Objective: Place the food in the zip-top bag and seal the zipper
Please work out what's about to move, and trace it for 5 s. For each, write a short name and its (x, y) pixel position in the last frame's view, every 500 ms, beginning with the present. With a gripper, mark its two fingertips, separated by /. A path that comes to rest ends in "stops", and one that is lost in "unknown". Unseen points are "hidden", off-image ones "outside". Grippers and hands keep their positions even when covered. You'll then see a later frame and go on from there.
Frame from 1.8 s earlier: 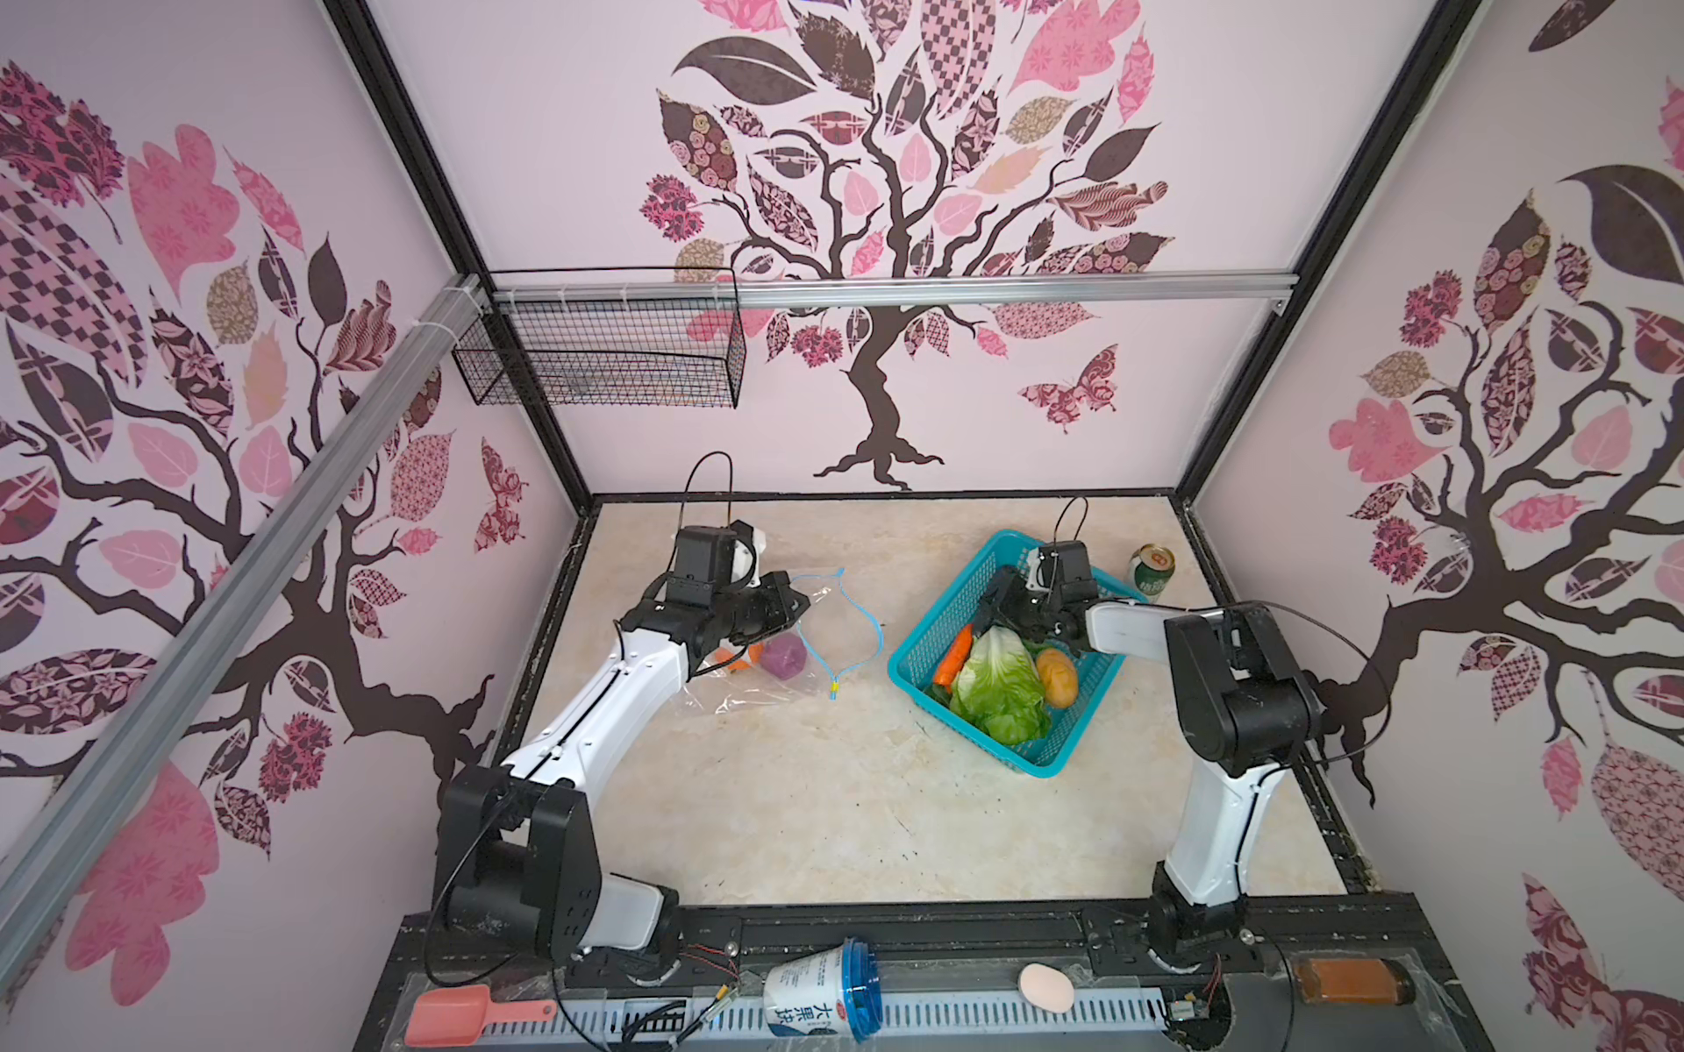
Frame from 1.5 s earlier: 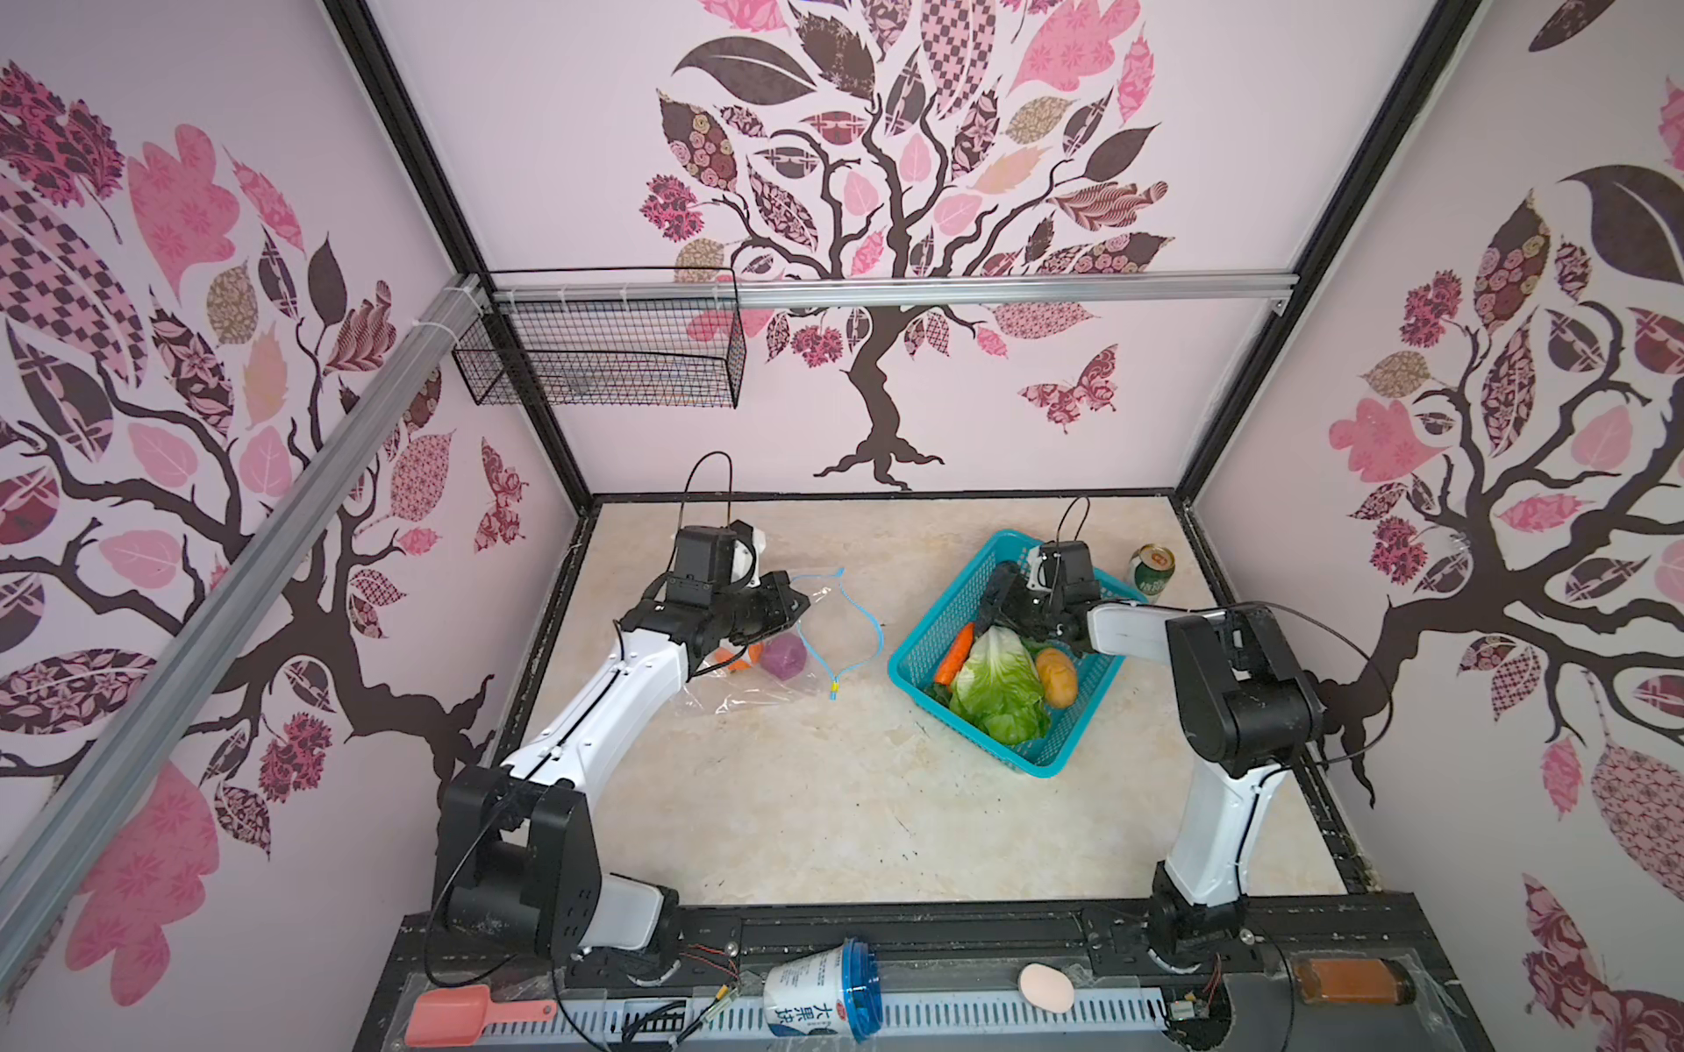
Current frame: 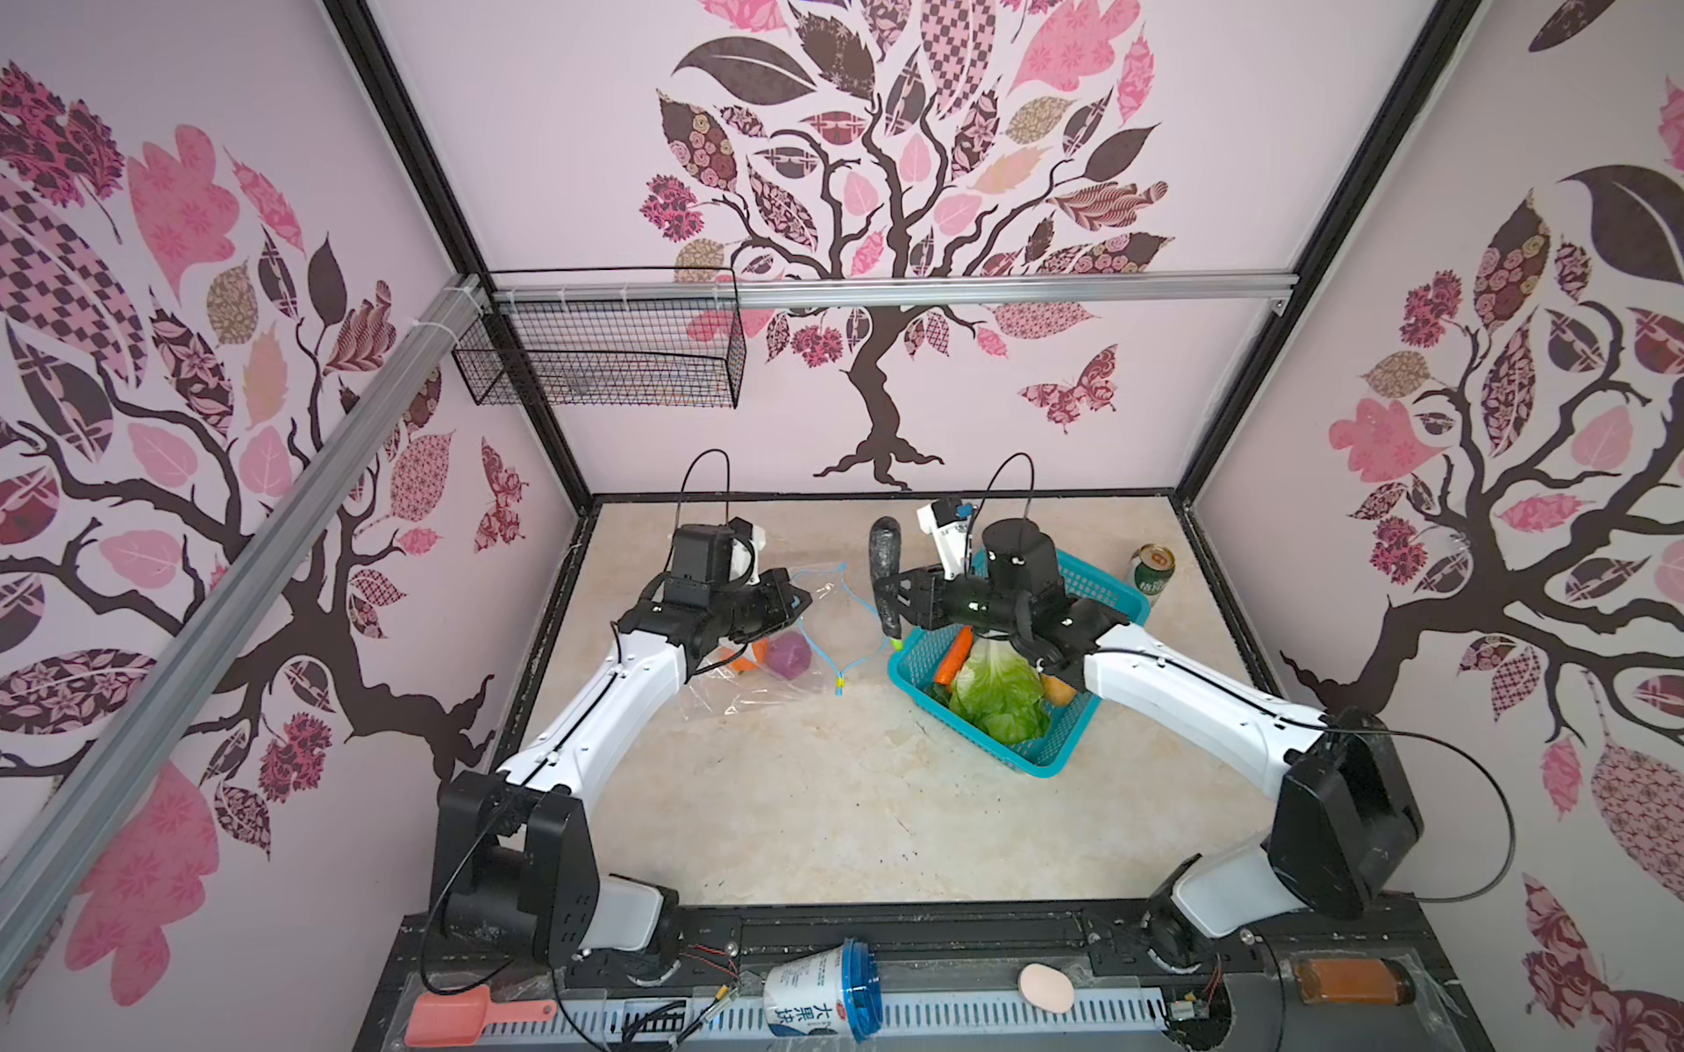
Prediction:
clear zip-top bag: (787, 647) (787, 647) (787, 647) (787, 647) (784, 644) (782, 642) (782, 639) (782, 617) (784, 576) (785, 602) (786, 629)
dark eggplant: (884, 573) (872, 595) (860, 617) (847, 639) (818, 645) (794, 649) (784, 647) (779, 641) (769, 622) (760, 644) (752, 666)
purple onion: (787, 655) (788, 657) (789, 660) (789, 663) (788, 663) (786, 661) (784, 654) (787, 648) (792, 634) (768, 660) (743, 686)
robot's left gripper: (808, 599)/(809, 599) (811, 599)/(811, 598) (811, 599)/(812, 599) (811, 600)/(812, 600) (811, 600)/(812, 600) (796, 591)/(797, 590) (790, 586)/(791, 586) (780, 585)/(781, 585) (734, 549)/(735, 548) (771, 585)/(771, 585) (804, 604)/(804, 604)
robot's right gripper: (873, 587)/(886, 585) (827, 603)/(840, 595) (832, 628)/(845, 619) (830, 651)/(844, 638) (816, 640)/(838, 624) (838, 633)/(872, 614) (855, 609)/(876, 605) (846, 583)/(847, 583) (824, 529)/(825, 529) (842, 616)/(845, 616) (882, 590)/(908, 588)

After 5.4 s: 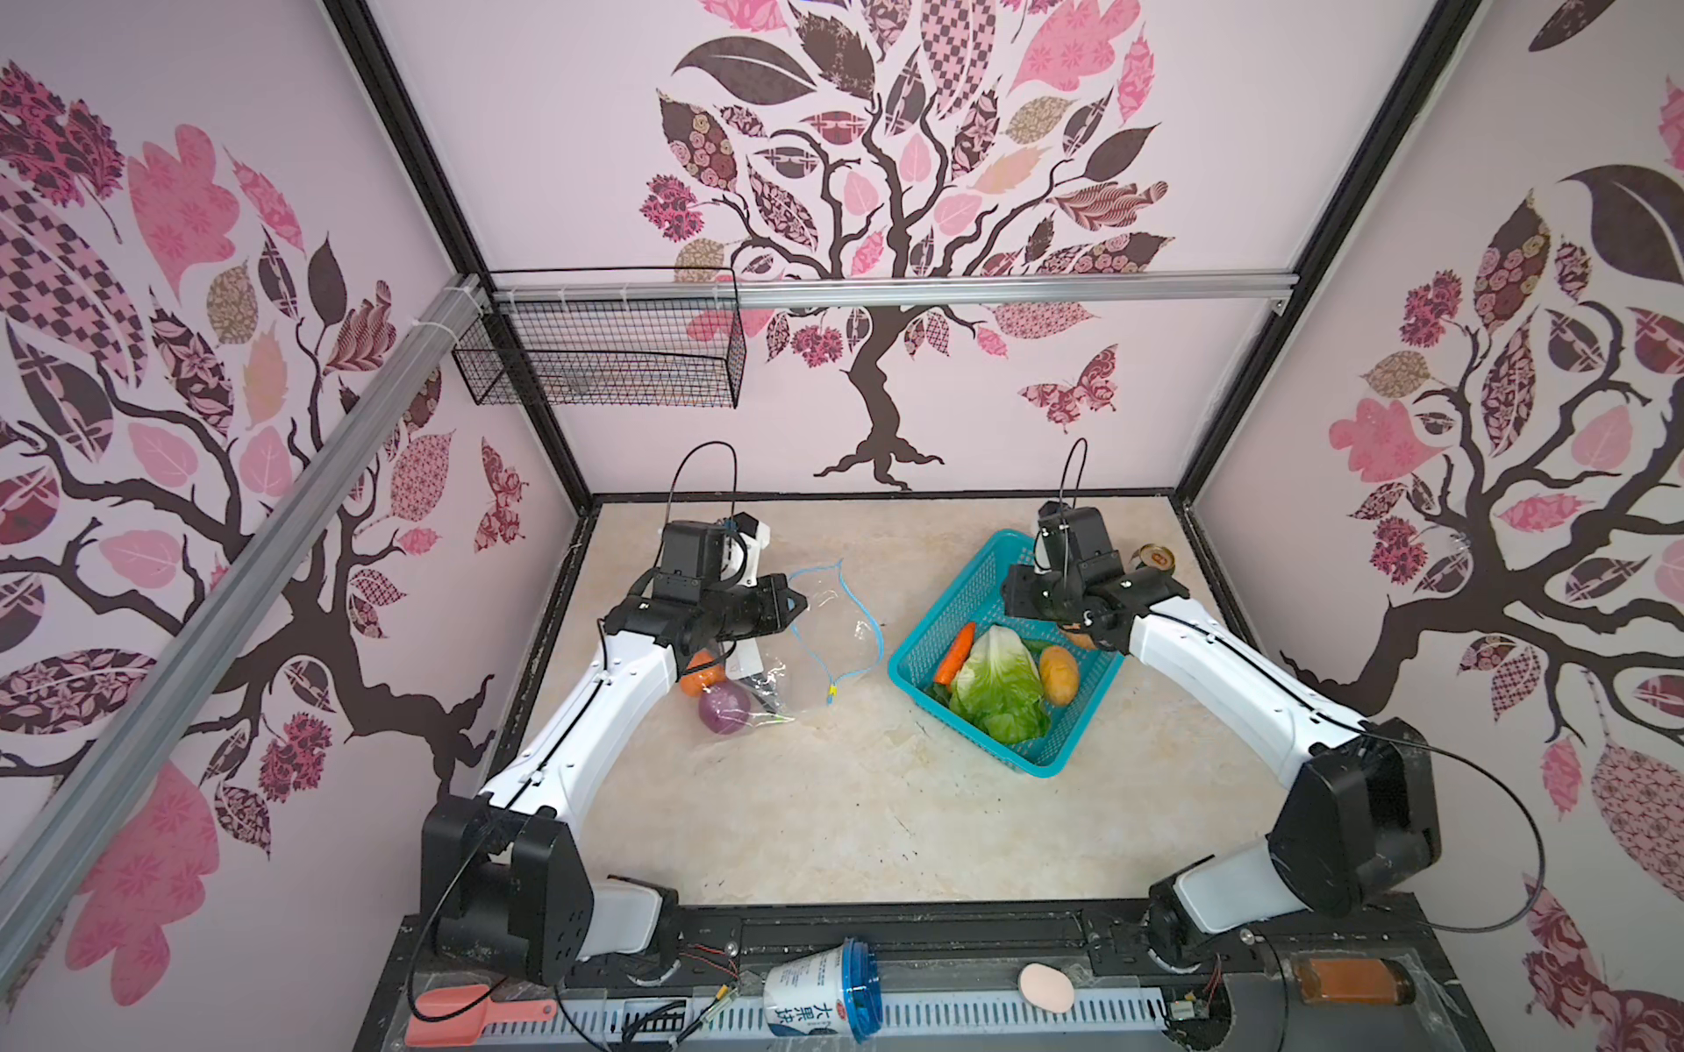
brown potato: (1084, 629) (1084, 629) (1082, 629) (1073, 627) (1063, 626) (967, 625) (870, 624) (829, 629) (797, 668) (785, 685) (787, 686)
robot's right gripper: (999, 588)/(1030, 591) (1048, 617)/(1103, 617) (1045, 616)/(1104, 617) (1039, 624)/(1090, 625) (1045, 617)/(1075, 618) (988, 565)/(1013, 567) (848, 614)/(867, 606) (813, 633)/(835, 621) (811, 641)/(845, 623) (831, 613)/(870, 594) (970, 591)/(1021, 585)

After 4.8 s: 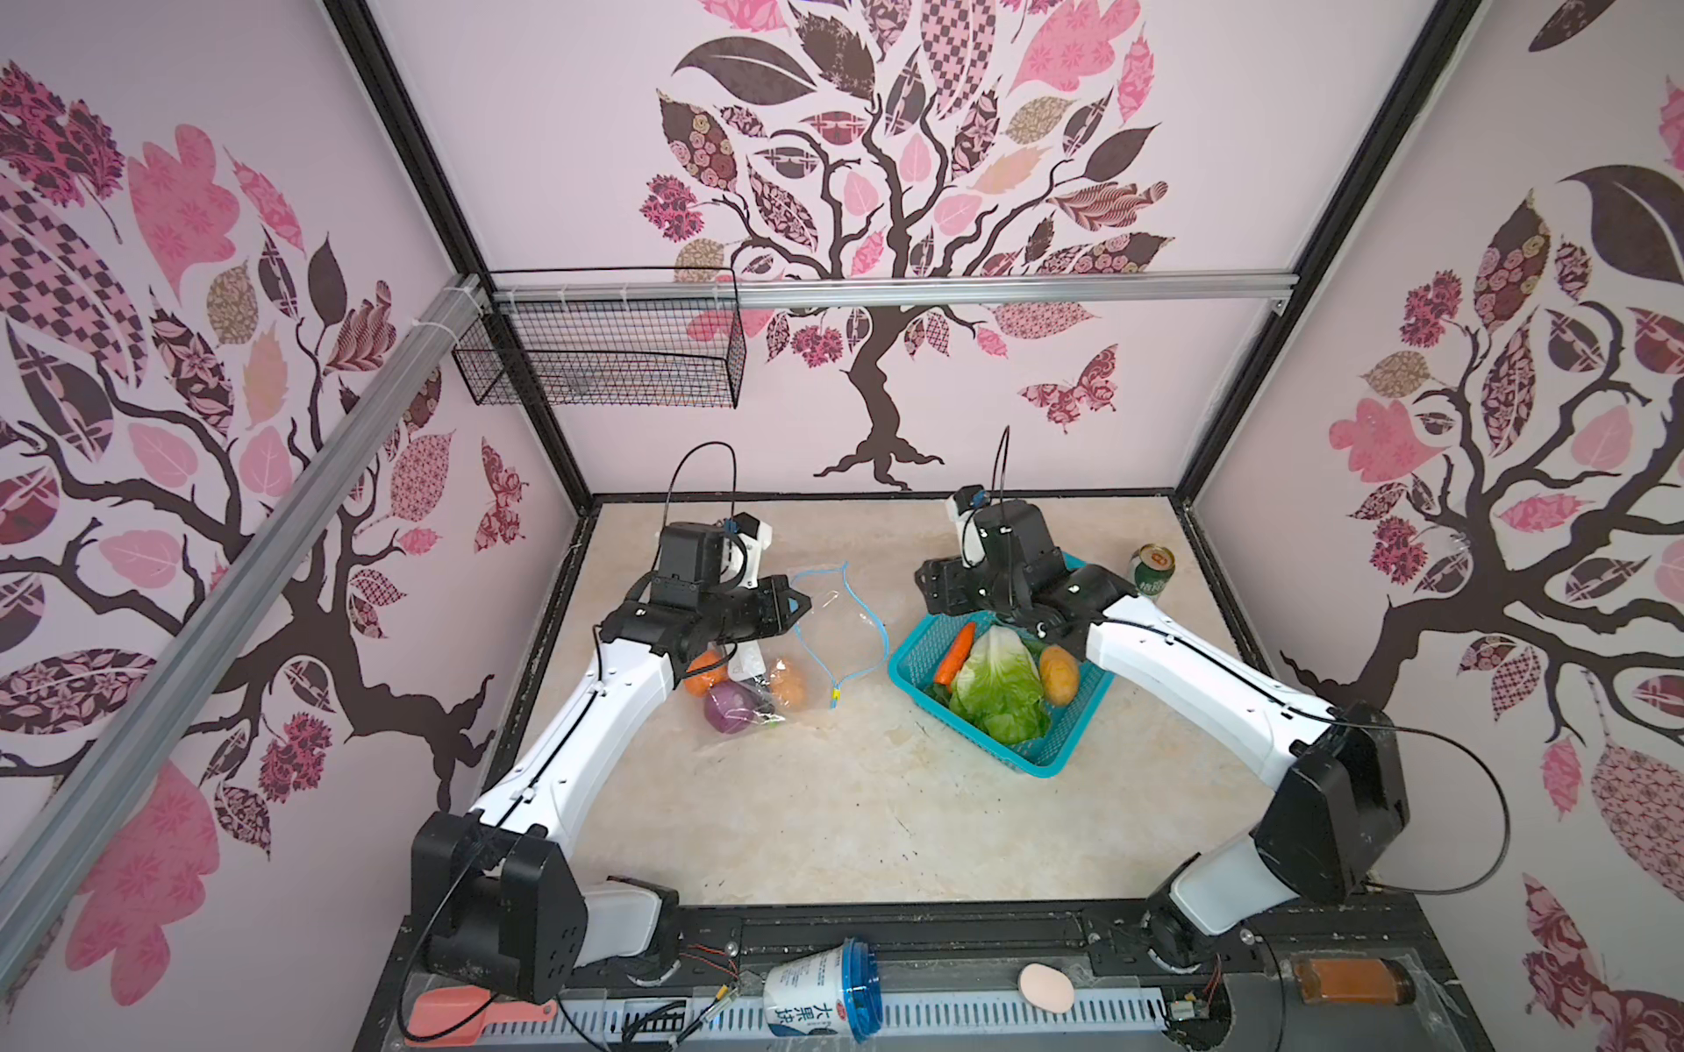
yellow-orange mango: (1058, 676) (1058, 676) (1058, 676) (1057, 669) (1055, 653) (1053, 637) (987, 590) (885, 591) (834, 633) (813, 665) (824, 663)
robot's right gripper: (914, 578)/(961, 569) (1030, 613)/(1078, 611) (1039, 653)/(1079, 652) (1036, 666)/(1083, 665) (1039, 671)/(1071, 671) (1041, 637)/(1069, 637) (983, 566)/(1007, 568) (862, 570)/(878, 568) (829, 627)/(846, 621) (801, 651)/(835, 634) (859, 604)/(897, 586)

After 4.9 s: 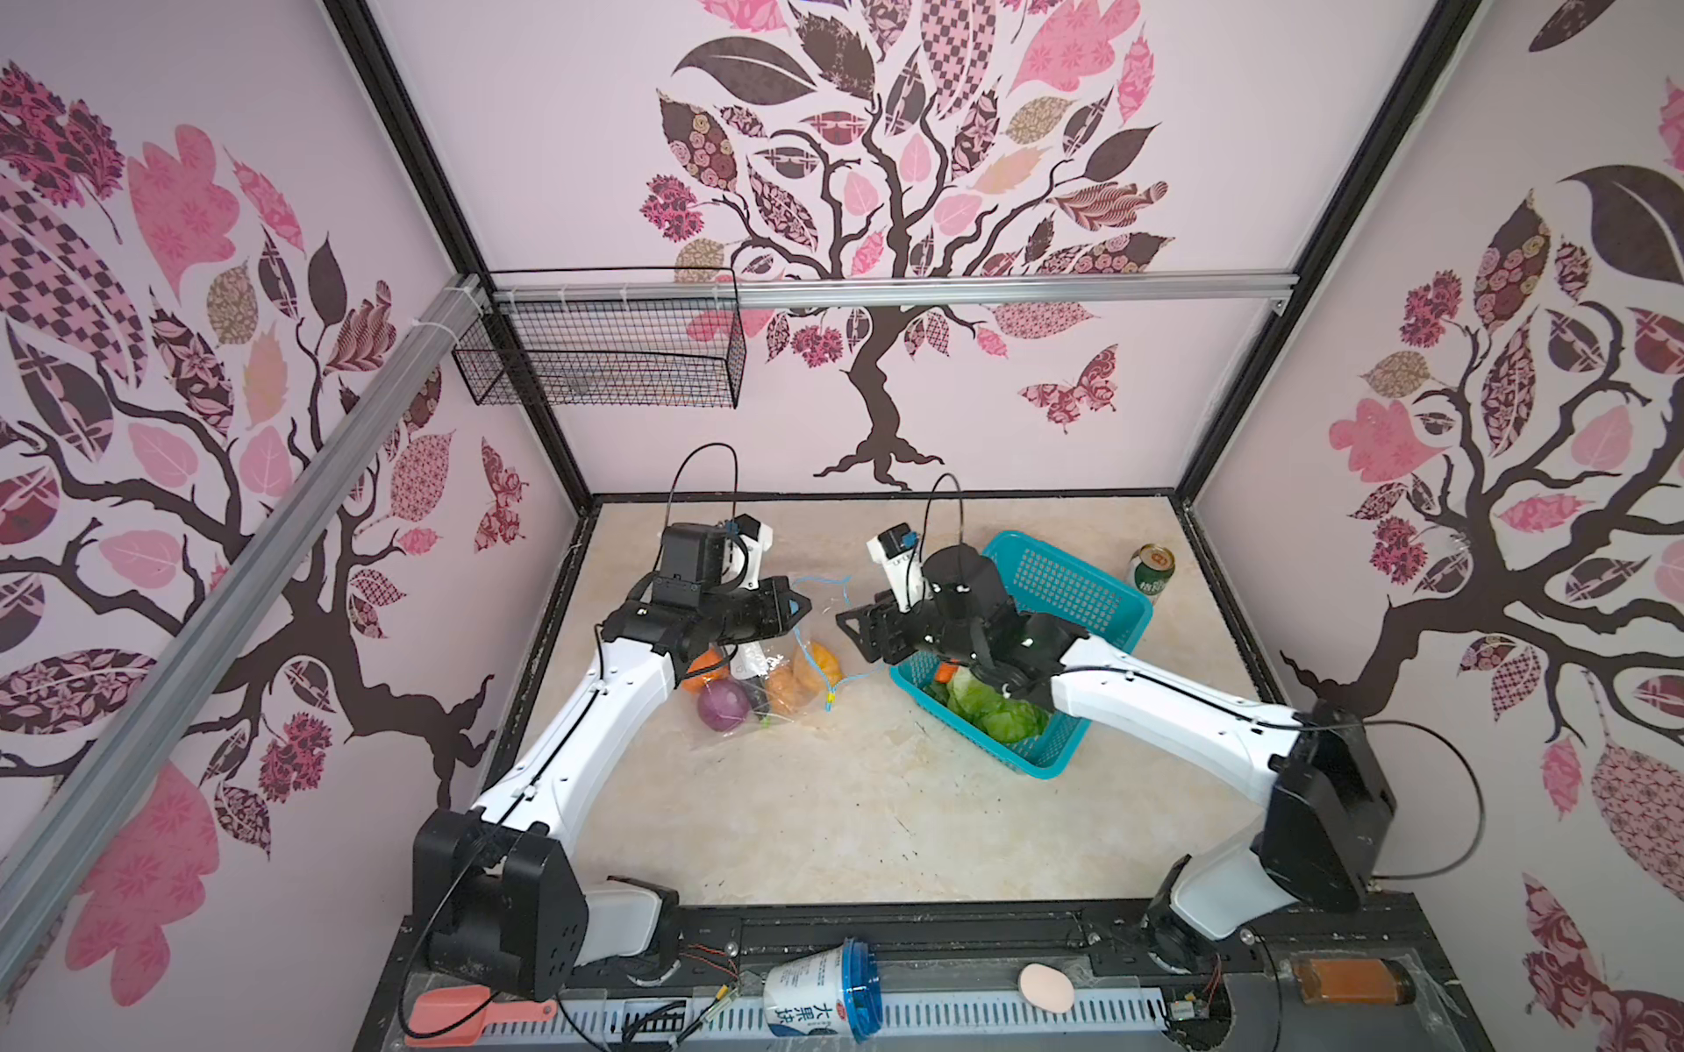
small green pepper: hidden hidden (1034, 647) hidden hidden (1004, 620) (1002, 609) (1002, 598) stops
robot's right gripper: (839, 617)/(877, 598) (1013, 591)/(1065, 591) (1039, 650)/(1094, 643) (1026, 664)/(1077, 651) (1013, 644)/(1060, 636) (1022, 635)/(1059, 634) (1006, 621)/(1046, 619) (1007, 616)/(1032, 615) (1003, 638)/(1033, 637) (997, 606)/(1031, 603) (1001, 614)/(1017, 611)

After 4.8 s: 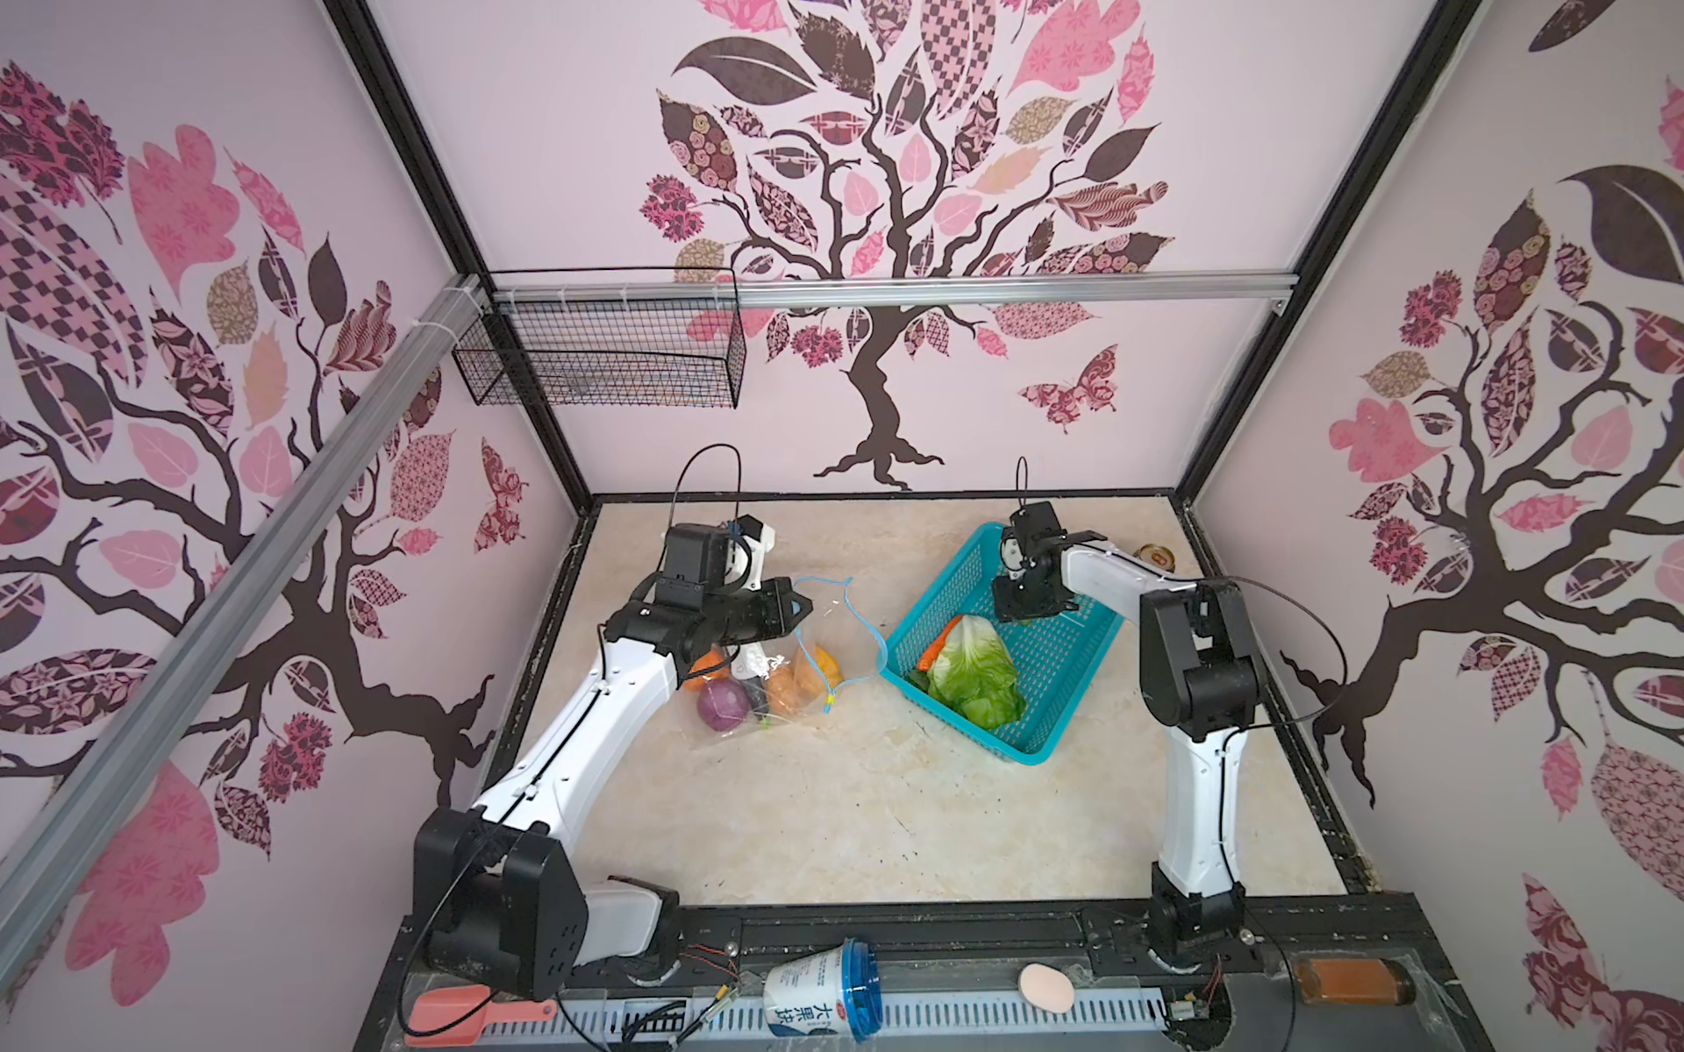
small green pepper: (1005, 594) (1003, 596) (1007, 591) (979, 585) (863, 628) (818, 637) (798, 665) (791, 677) stops
robot's right gripper: (995, 613)/(1023, 610) (1003, 615)/(1009, 614) (1018, 610)/(1024, 609) (961, 598)/(967, 597) (837, 647)/(841, 645) (814, 626)/(818, 624) (789, 643)/(809, 634) (837, 616)/(869, 601) (926, 624)/(943, 621) (930, 658)/(944, 657) (983, 649)/(1000, 651)

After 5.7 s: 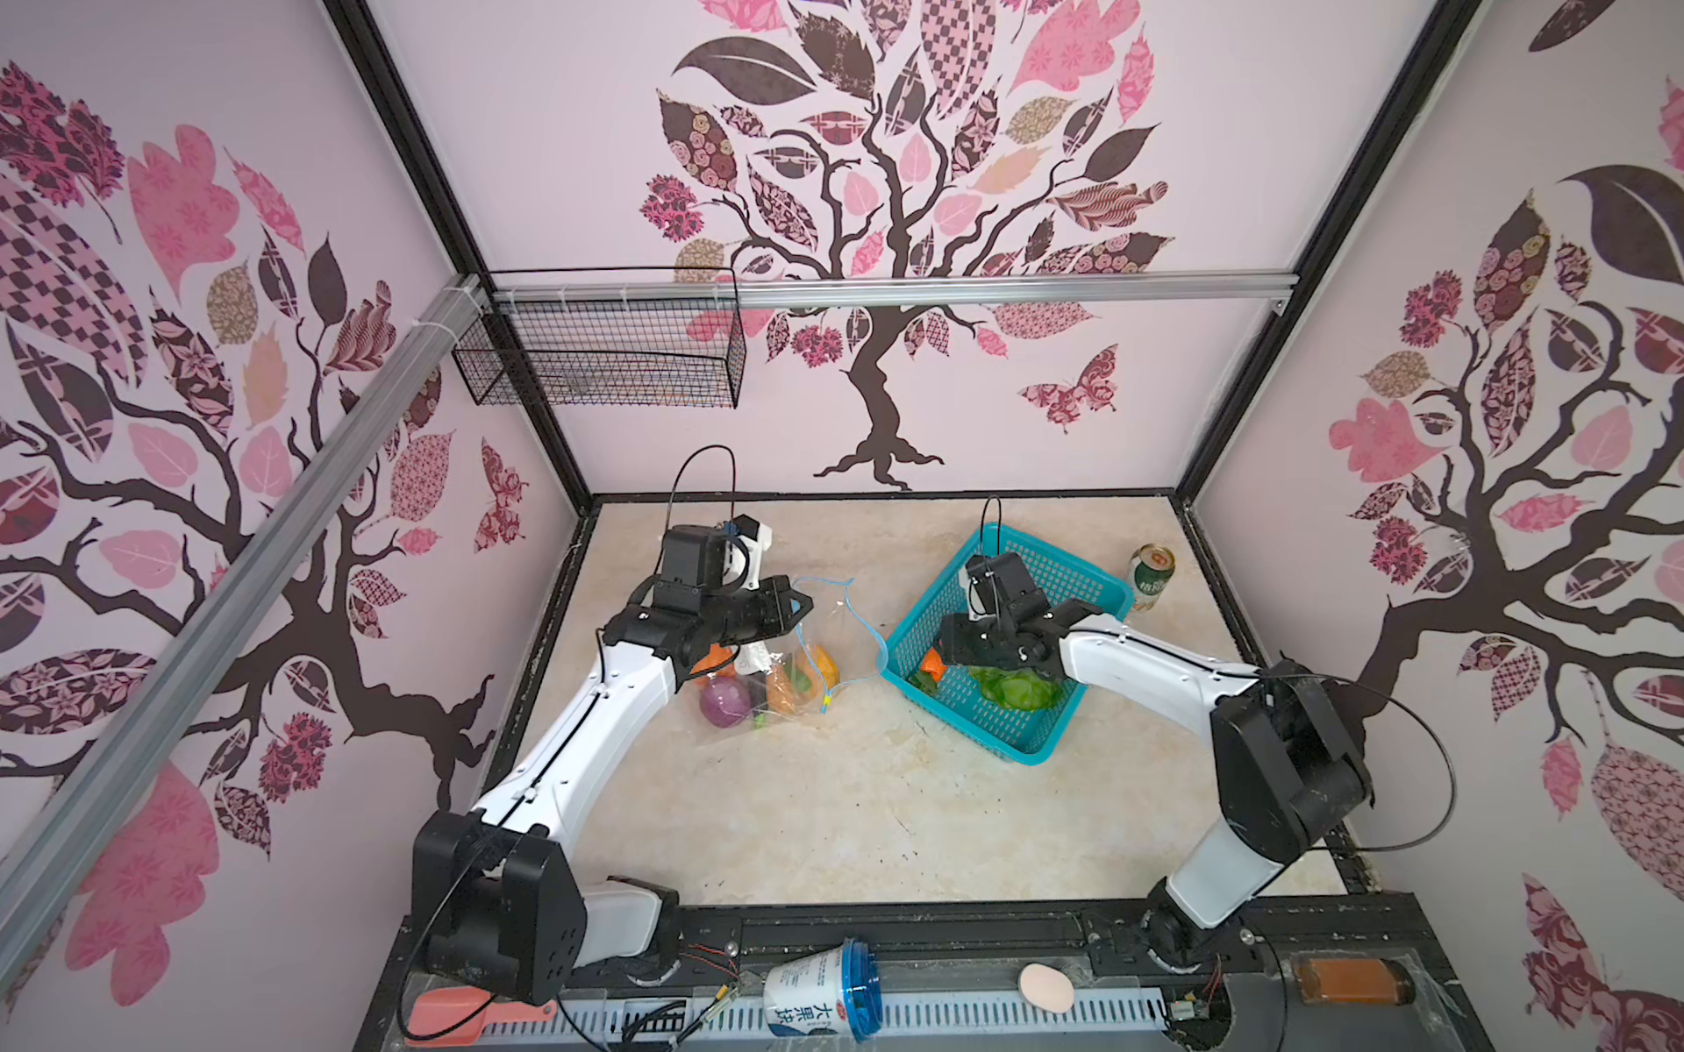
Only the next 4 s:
carrot with green leaves: (939, 652) (937, 655) (947, 657) (952, 653) (963, 608) (916, 591) (846, 631) (843, 638) (850, 619)
robot's right gripper: (935, 643)/(965, 645) (924, 656)/(961, 660) (929, 653)/(958, 657) (940, 650)/(960, 655) (948, 609)/(965, 614) (899, 597)/(914, 597) (833, 658)/(845, 652) (830, 640)/(847, 637) (836, 610)/(851, 614)

